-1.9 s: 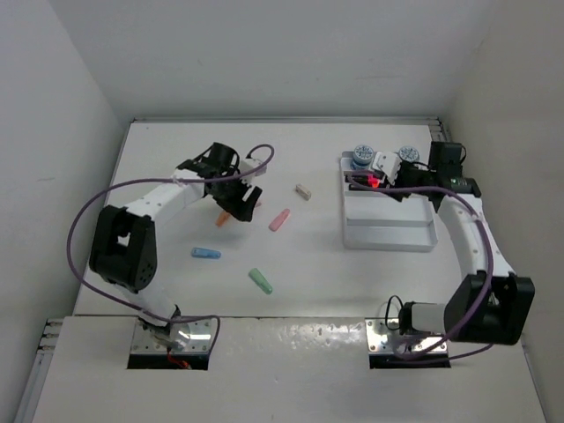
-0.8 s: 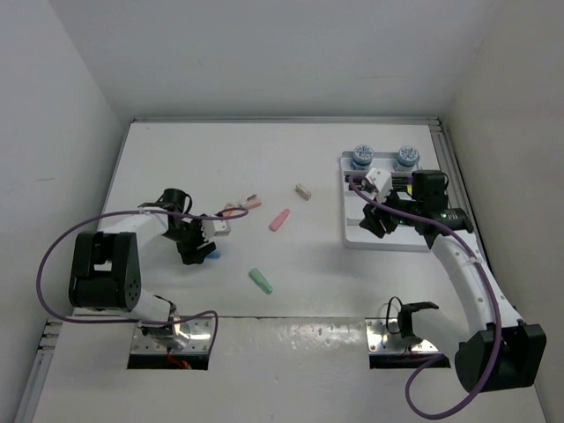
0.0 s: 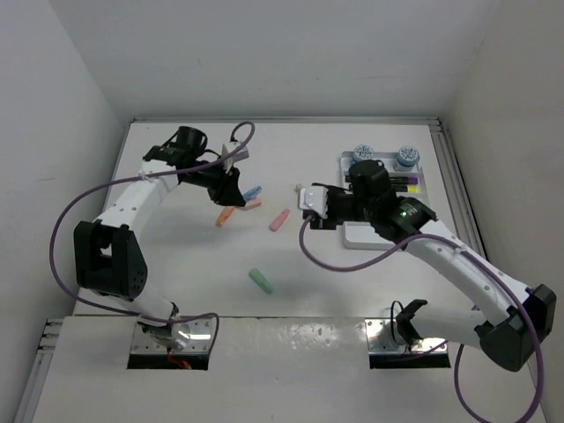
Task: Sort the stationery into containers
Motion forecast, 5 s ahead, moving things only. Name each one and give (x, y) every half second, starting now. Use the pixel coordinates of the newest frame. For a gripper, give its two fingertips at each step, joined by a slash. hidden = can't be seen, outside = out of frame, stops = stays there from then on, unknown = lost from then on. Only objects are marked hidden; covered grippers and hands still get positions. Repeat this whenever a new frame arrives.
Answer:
blue correction tape: (248, 196) (264, 216) hidden hidden (407, 233) (410, 238) stops
robot's left gripper: (243, 199)/(245, 204) (261, 219)/(264, 222) (263, 221)/(265, 224) (236, 189)/(253, 207) (239, 191)/(256, 212) (253, 218)/(259, 245) (263, 256)/(256, 280) (263, 269)/(255, 287) (268, 257)/(265, 266) (291, 243)/(287, 253) (292, 239)/(289, 249)
robot's right gripper: (306, 216)/(306, 198) (280, 224)/(274, 208) (269, 219)/(267, 215) (324, 202)/(324, 200) (399, 232)/(399, 230) (413, 238)/(412, 227) (400, 221)/(403, 205) (374, 230)/(380, 213) (337, 247)/(343, 236) (304, 247)/(309, 240) (295, 246)/(300, 243)

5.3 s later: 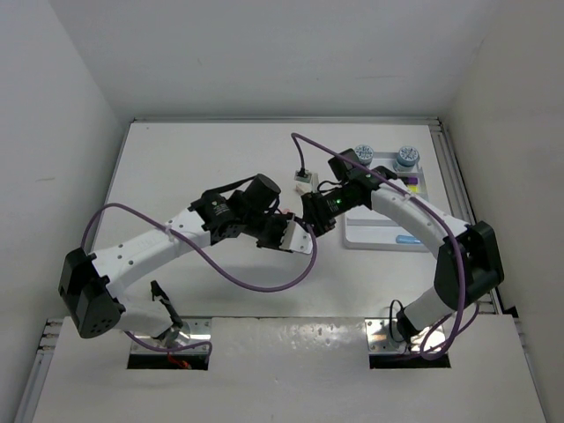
green correction tape: hidden hidden (385, 210) (399, 227) (403, 231) (403, 231) hidden hidden hidden hidden (403, 231)
pink correction tape: (279, 219) hidden (279, 219) (279, 219) (279, 219) hidden hidden (295, 221) (298, 226) (299, 226) hidden
robot's left gripper: (293, 235)/(291, 246) (288, 208)/(287, 243) (249, 197)/(264, 222) (254, 206)/(273, 226) (267, 209)/(283, 226) (277, 218)/(283, 224) (280, 218)/(285, 221) (294, 222)/(298, 224) (298, 226)/(300, 228) (284, 214)/(293, 221) (242, 190)/(263, 200)
robot's right gripper: (296, 244)/(298, 242) (316, 229)/(317, 228) (394, 205)/(396, 202) (403, 232)/(405, 227) (402, 228)/(407, 217) (378, 218)/(384, 205) (341, 220)/(344, 203) (310, 231)/(307, 212) (303, 231)/(300, 218) (321, 215)/(321, 213) (373, 229)/(372, 227)

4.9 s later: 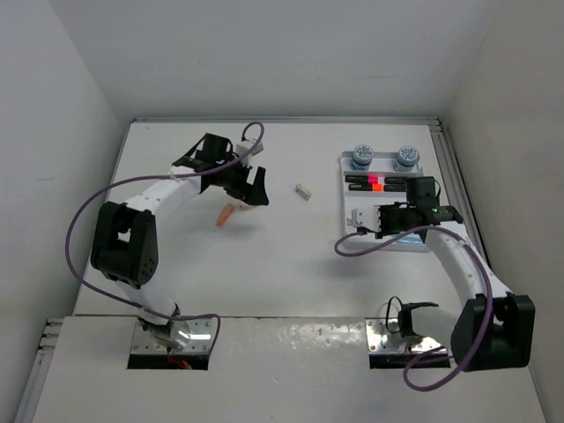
orange correction tape: (225, 215) (225, 215) (225, 215) (225, 215) (225, 215) (230, 179) hidden (253, 160) (290, 183) (344, 214) (368, 228)
robot's left gripper: (250, 193)/(268, 202) (223, 190)/(247, 201) (220, 212)/(240, 220) (220, 212)/(235, 218) (227, 204)/(234, 207) (230, 161)/(237, 160) (243, 142)/(248, 140) (247, 148)/(252, 145) (226, 152)/(247, 146) (235, 182)/(258, 189) (235, 187)/(254, 198)
robot's right gripper: (369, 221)/(369, 218) (376, 241)/(375, 233) (375, 223)/(376, 209) (355, 223)/(356, 208) (339, 227)/(342, 210) (280, 190)/(293, 174) (245, 169)/(263, 158) (248, 160)/(251, 158) (314, 190)/(315, 189) (369, 228)/(369, 226) (375, 237)/(373, 225)

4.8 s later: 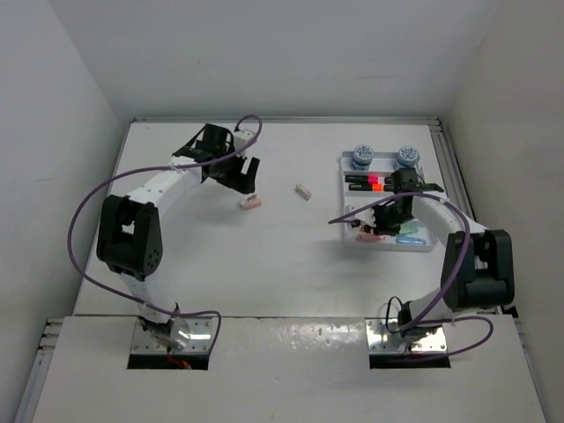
pink mini stapler: (250, 203) (250, 203) (252, 203) (264, 206) (279, 210) (283, 214) hidden hidden hidden (403, 201) (405, 205)
robot's left gripper: (233, 180)/(255, 190) (237, 193)/(254, 205) (243, 203)/(251, 210) (258, 210)/(264, 213) (275, 216)/(278, 217) (280, 221)/(283, 222) (279, 222)/(282, 222) (259, 208)/(269, 209) (252, 203)/(262, 207) (255, 199)/(264, 203) (257, 189)/(273, 199)
robot's right gripper: (374, 234)/(373, 229) (370, 224)/(372, 209) (347, 214)/(351, 197) (329, 216)/(331, 198) (300, 232)/(294, 212) (290, 228)/(282, 209) (285, 219)/(283, 214) (324, 204)/(322, 198) (397, 201)/(397, 195) (403, 203)/(403, 198) (406, 212)/(409, 200)

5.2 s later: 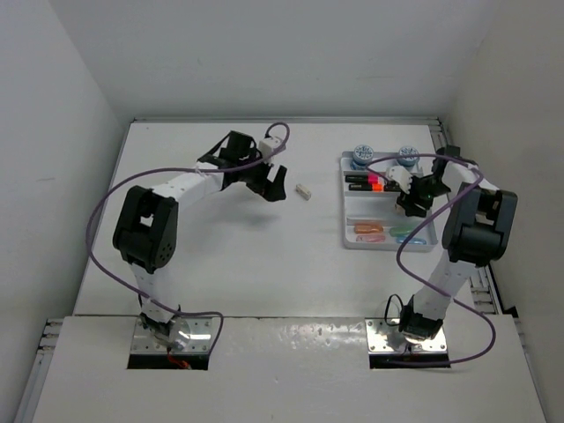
beige eraser: (303, 191) (303, 191) hidden hidden (274, 134) (267, 134) (268, 141) (283, 140) (323, 143) hidden hidden
robot's left gripper: (268, 183)/(286, 197) (291, 178)/(310, 192) (295, 184)/(314, 198) (301, 189)/(312, 195) (282, 134)/(280, 129) (273, 134)/(265, 124) (273, 144)/(266, 133) (280, 149)/(273, 139) (256, 143)/(262, 133) (246, 169)/(260, 164) (237, 170)/(254, 164)
robot's right gripper: (406, 214)/(409, 200) (393, 181)/(404, 165) (383, 189)/(394, 173) (368, 187)/(379, 171) (327, 158)/(341, 139) (274, 157)/(286, 134) (266, 154)/(277, 132) (265, 147)/(268, 141) (329, 150)/(331, 146) (373, 195)/(372, 191) (368, 213)/(367, 210)

